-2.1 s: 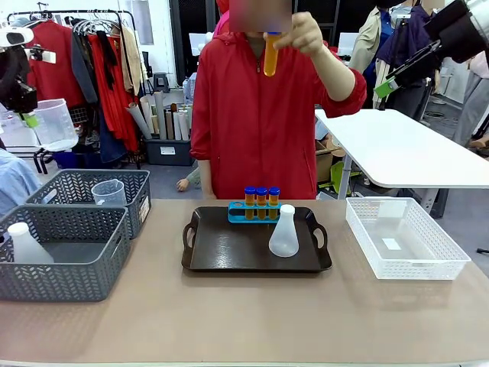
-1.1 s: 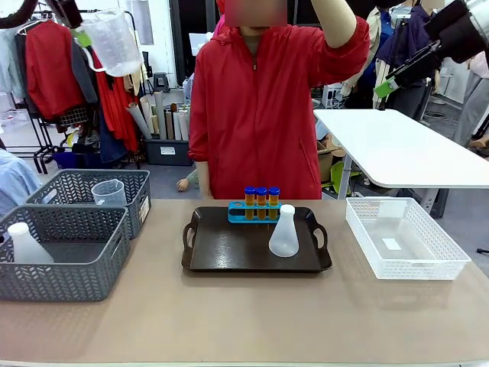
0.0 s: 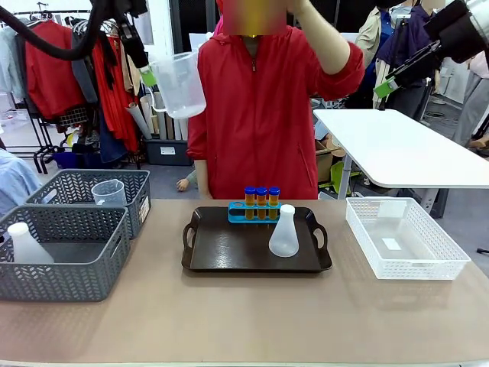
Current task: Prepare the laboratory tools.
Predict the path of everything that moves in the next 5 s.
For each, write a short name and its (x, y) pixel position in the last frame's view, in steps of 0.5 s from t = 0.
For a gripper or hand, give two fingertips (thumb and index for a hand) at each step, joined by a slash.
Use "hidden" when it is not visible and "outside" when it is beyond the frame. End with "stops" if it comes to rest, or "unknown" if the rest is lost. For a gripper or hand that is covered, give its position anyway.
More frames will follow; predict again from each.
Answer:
clear plastic measuring jug with handle: (179, 86) (192, 121) (195, 136) (195, 135) (195, 135) (197, 139) (208, 154) (222, 170) (236, 191) (237, 200) (237, 203)
blue-capped test tube with orange liquid: (251, 13) (240, 91) (235, 155) (237, 194) (238, 203) stops
hand on the right: (258, 2)/(253, 0) (242, 71)/(240, 81) (237, 140)/(234, 145) (239, 178)/(237, 183) (248, 182)/(243, 185) (281, 166)/(268, 162) (288, 182)/(290, 185) (294, 198)/(300, 203) outside outside outside
hand on the left: (211, 208)/(208, 219) (213, 208)/(210, 219) (214, 209)/(211, 220) (213, 210)/(210, 221) (208, 212)/(205, 222) (201, 212)/(198, 222) (198, 204)/(195, 212) (200, 200)/(197, 206) outside outside outside
robot's left gripper: (153, 87)/(152, 85) (169, 126)/(169, 124) (167, 132)/(167, 131) (169, 134)/(169, 132) (169, 134)/(169, 132) (169, 134)/(169, 132) (179, 149)/(180, 147) (202, 166)/(203, 164) (215, 185)/(216, 183) (215, 198)/(216, 195) (218, 198)/(218, 196)

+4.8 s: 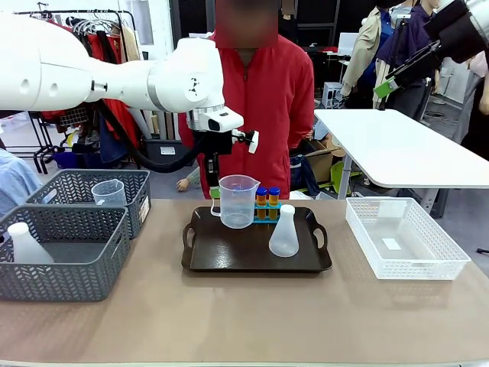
clear plastic measuring jug with handle: (237, 202) (238, 205) (240, 214) (235, 222) stops
robot's left gripper: (216, 198)/(216, 195) (219, 202)/(219, 199) (222, 213)/(222, 211) (218, 221)/(218, 219) (217, 224)/(216, 221) (217, 226)/(215, 216) (213, 226)/(211, 210) (211, 222)/(209, 207) (211, 223)/(209, 207) (211, 223)/(209, 207) (200, 204)/(197, 193)

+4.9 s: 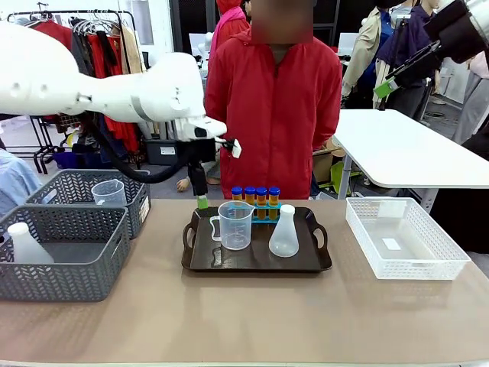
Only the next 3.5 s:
robot's left gripper: (204, 210)/(200, 197) (188, 174)/(185, 165) (172, 139)/(170, 130) (164, 116)/(159, 105) (163, 105)/(159, 92) (158, 103)/(157, 91) stops

